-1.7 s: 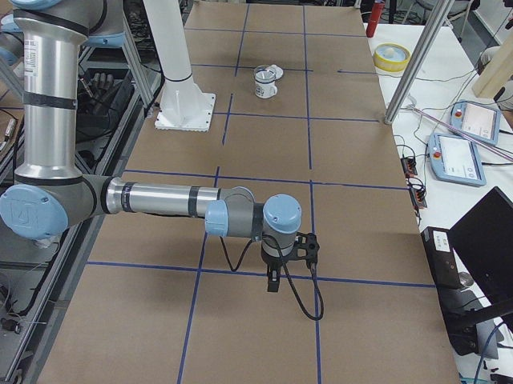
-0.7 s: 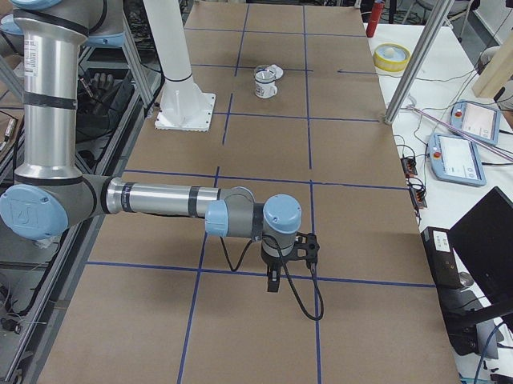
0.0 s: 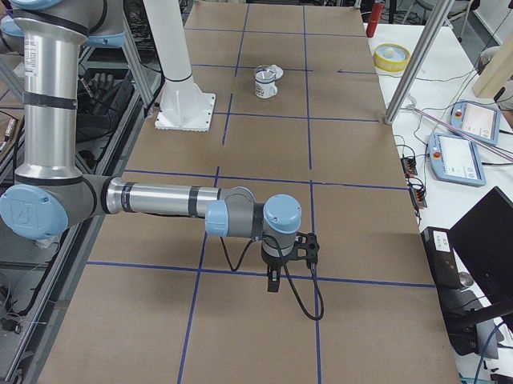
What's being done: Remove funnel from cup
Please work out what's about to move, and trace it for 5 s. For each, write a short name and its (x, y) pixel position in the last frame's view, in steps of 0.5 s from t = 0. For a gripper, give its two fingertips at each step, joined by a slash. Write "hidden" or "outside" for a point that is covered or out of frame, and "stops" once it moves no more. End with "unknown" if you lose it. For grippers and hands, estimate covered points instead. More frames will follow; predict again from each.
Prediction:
clear funnel: (265, 76) (265, 76) (265, 76) (265, 76) (265, 76) (265, 76) (265, 76) (264, 76) (263, 75) (270, 55) (284, 38)
robot's left gripper: outside/(303, 1) (310, 11)/(305, 19) (297, 32)/(295, 42) (275, 53)/(275, 63) (263, 68)/(264, 78) (264, 77)/(265, 85) (263, 82)/(263, 86) (263, 83)/(263, 86) (263, 83)/(263, 84) (265, 64)/(265, 65) (283, 38)/(283, 38)

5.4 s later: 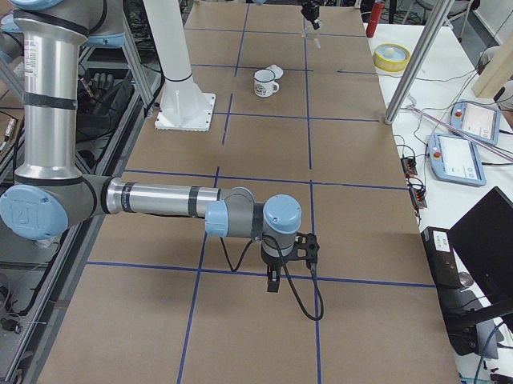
clear funnel: (312, 34) (322, 50) (332, 66) (330, 75) (327, 78) stops
robot's left gripper: (315, 33)/(315, 33) (340, 44)/(341, 44) (339, 62)/(340, 61) (334, 71)/(334, 70) (329, 75)/(330, 75) (324, 77)/(332, 72) (320, 75)/(329, 70) (304, 66)/(310, 64) (291, 58)/(296, 60) (285, 57)/(287, 63) (283, 58)/(284, 66)

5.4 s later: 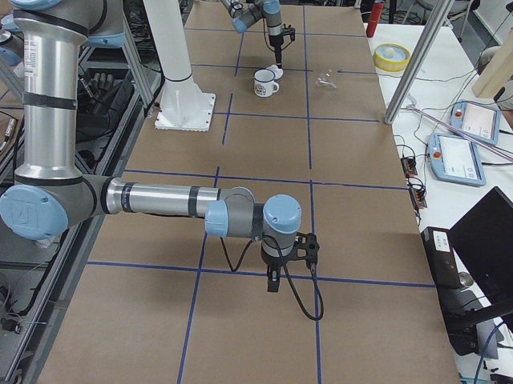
white lid with knob: (273, 72) (273, 72) (273, 72) (273, 72) (273, 72) (272, 65) (270, 57) (267, 59) (264, 62) (262, 64) (263, 68)
robot's left gripper: (279, 63)/(279, 71) (276, 66)/(276, 74) (275, 67)/(275, 74) (274, 68)/(274, 74) (274, 69)/(273, 73) (273, 66)/(273, 69) (271, 51)/(272, 54) (269, 49)/(270, 52) (265, 57)/(266, 60) (261, 61)/(262, 65) (264, 68)/(265, 71)

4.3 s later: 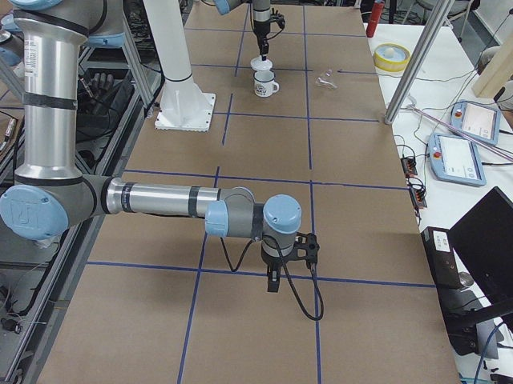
white lid with knob: (261, 63) (263, 67) (265, 70) stops
robot's left gripper: (261, 60)/(263, 63) (262, 65)/(264, 69) (265, 68)/(266, 72) stops

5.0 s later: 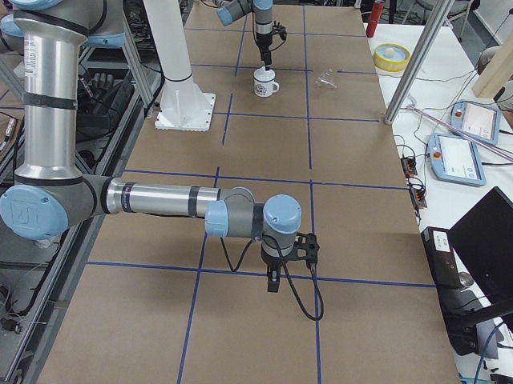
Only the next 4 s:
robot's left gripper: (263, 64)/(266, 73) (272, 56)/(274, 65) (299, 30)/(299, 39) (315, 3)/(312, 13) outside outside outside stops

